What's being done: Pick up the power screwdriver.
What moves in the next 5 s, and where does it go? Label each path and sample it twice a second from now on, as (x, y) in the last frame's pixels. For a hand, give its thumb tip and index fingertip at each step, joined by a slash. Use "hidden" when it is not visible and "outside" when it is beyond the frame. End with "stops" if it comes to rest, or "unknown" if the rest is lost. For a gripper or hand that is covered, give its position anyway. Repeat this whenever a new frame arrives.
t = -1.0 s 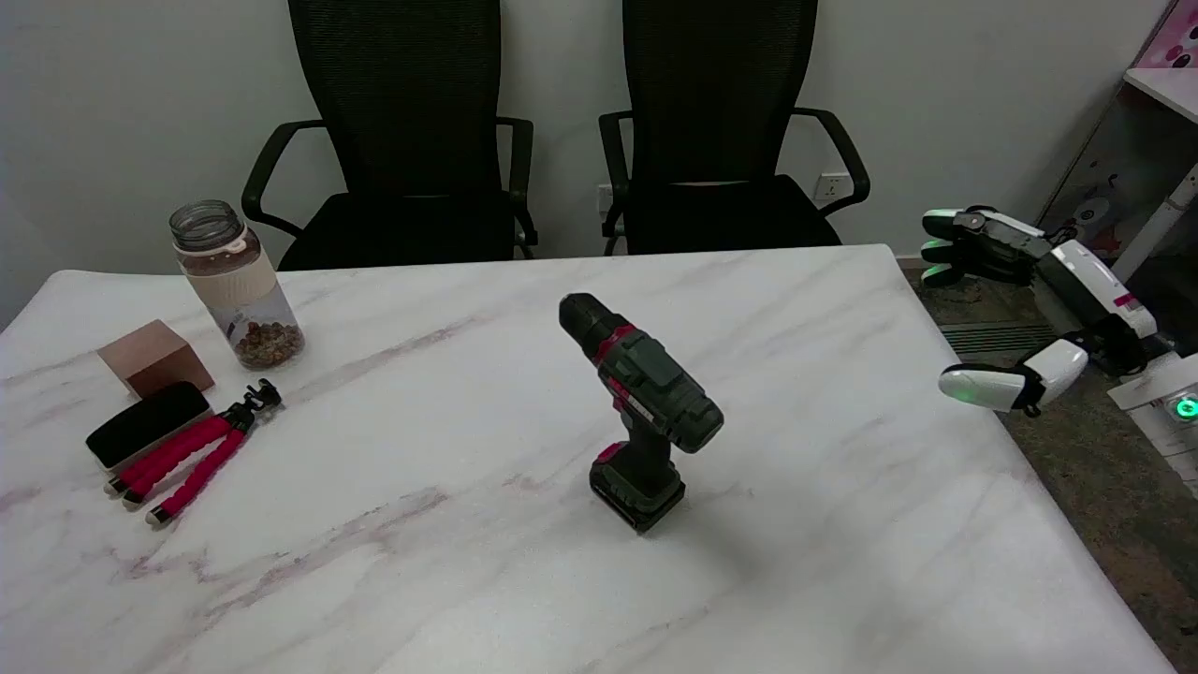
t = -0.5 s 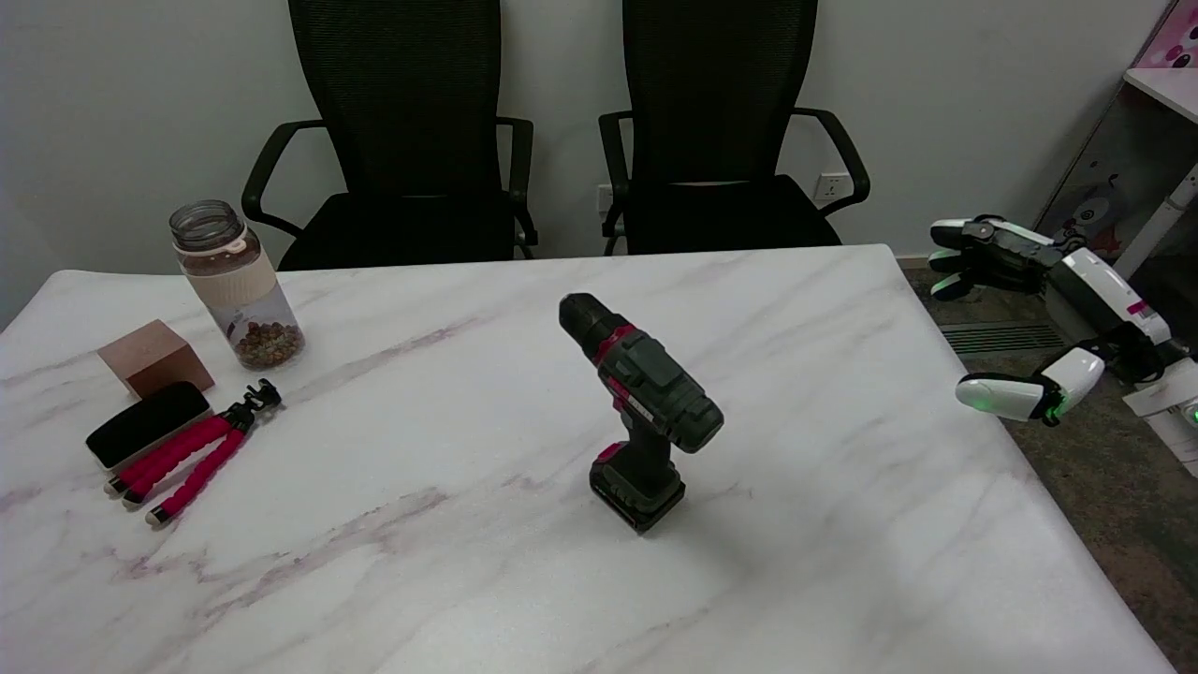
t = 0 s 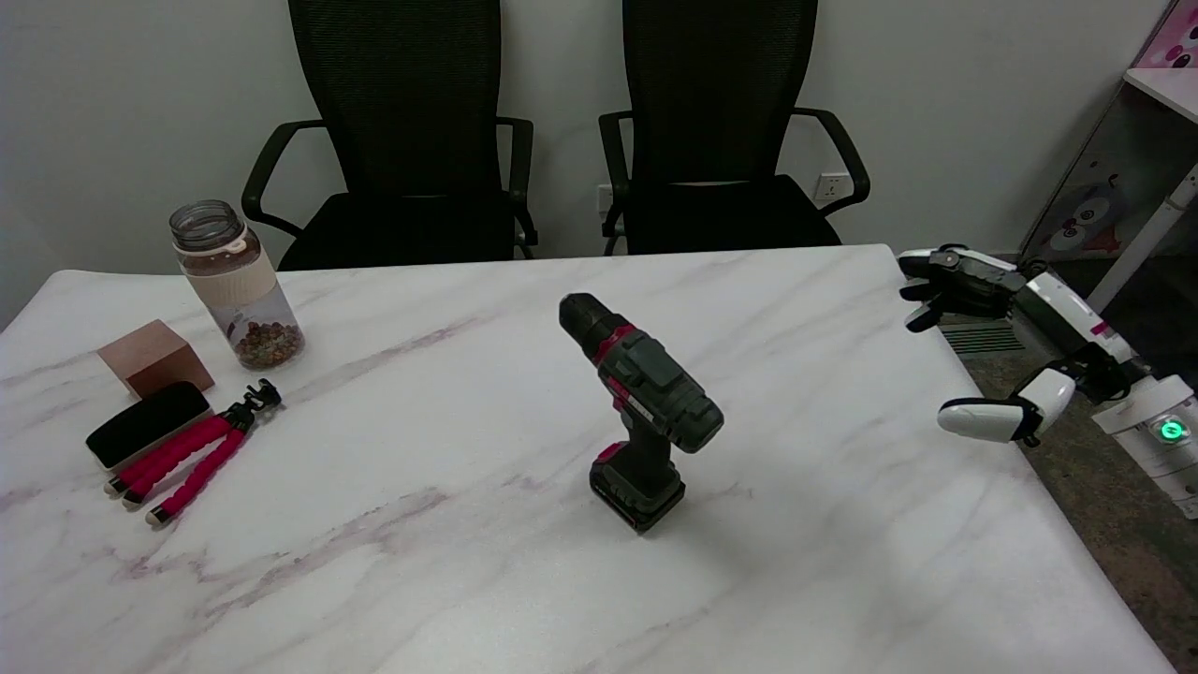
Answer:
white and black robot hand: (942, 417)/(900, 262) (930, 444)/(885, 288) (900, 472)/(895, 295) (841, 477)/(875, 307) (780, 473)/(839, 324) (732, 481)/(802, 345) (691, 498)/(765, 365) (654, 510)/(730, 373) (619, 514)/(697, 370) (594, 509)/(672, 365) (584, 502)/(658, 359)

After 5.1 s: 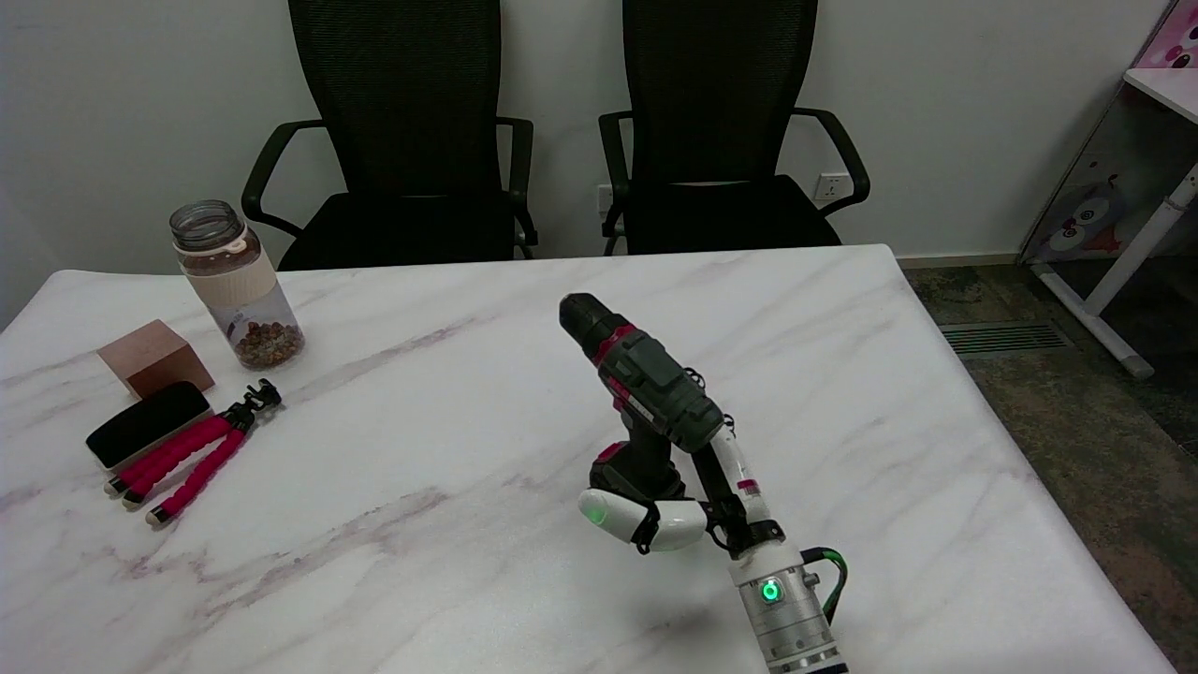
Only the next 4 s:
white and black robot hand: (582, 500)/(655, 358) (586, 486)/(650, 354) (591, 472)/(645, 352) (594, 466)/(637, 355) (595, 454)/(634, 352) (596, 438)/(641, 343) (598, 429)/(638, 339) (597, 416)/(620, 358) (590, 389)/(612, 351)

